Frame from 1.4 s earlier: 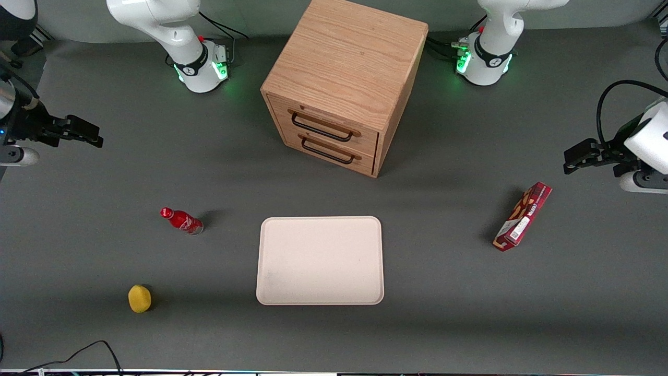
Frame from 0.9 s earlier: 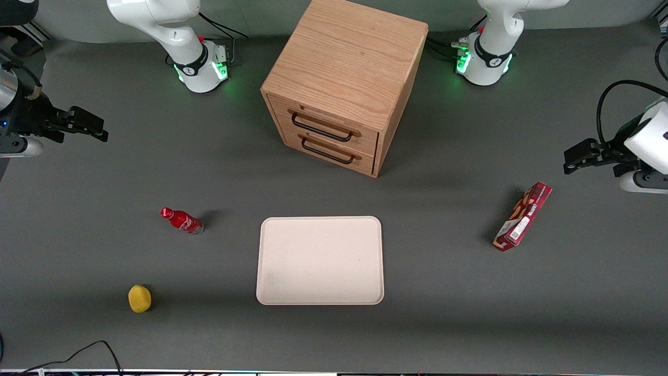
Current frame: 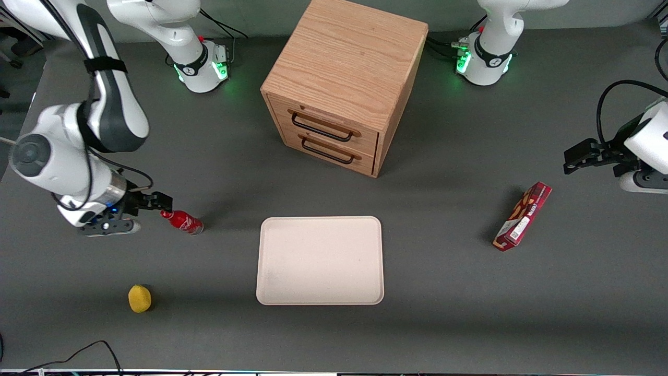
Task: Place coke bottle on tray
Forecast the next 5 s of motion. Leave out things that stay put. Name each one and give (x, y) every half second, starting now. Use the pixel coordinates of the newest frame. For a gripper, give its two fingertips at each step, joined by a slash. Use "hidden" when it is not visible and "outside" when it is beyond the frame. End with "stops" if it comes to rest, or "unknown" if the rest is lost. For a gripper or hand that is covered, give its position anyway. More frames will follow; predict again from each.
red coke bottle: (183, 221) (183, 221) (183, 221) (166, 211) (147, 200) (175, 220) (209, 245) (249, 279) (273, 285) stops
gripper: (138, 213)/(169, 210) (156, 214)/(182, 211) (161, 215)/(177, 213) (164, 215)/(173, 214) (126, 198)/(138, 196) (69, 153)/(84, 151) (169, 221)/(182, 219) (229, 273)/(241, 270) (257, 279)/(268, 277) (257, 279)/(267, 276) (245, 278)/(270, 273)

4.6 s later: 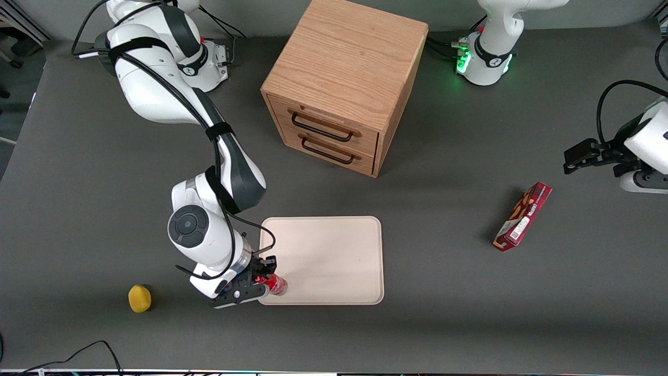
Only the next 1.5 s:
gripper: (257, 279)/(267, 276) (240, 277)/(269, 270) (182, 242)/(219, 235) (108, 179)/(145, 178)

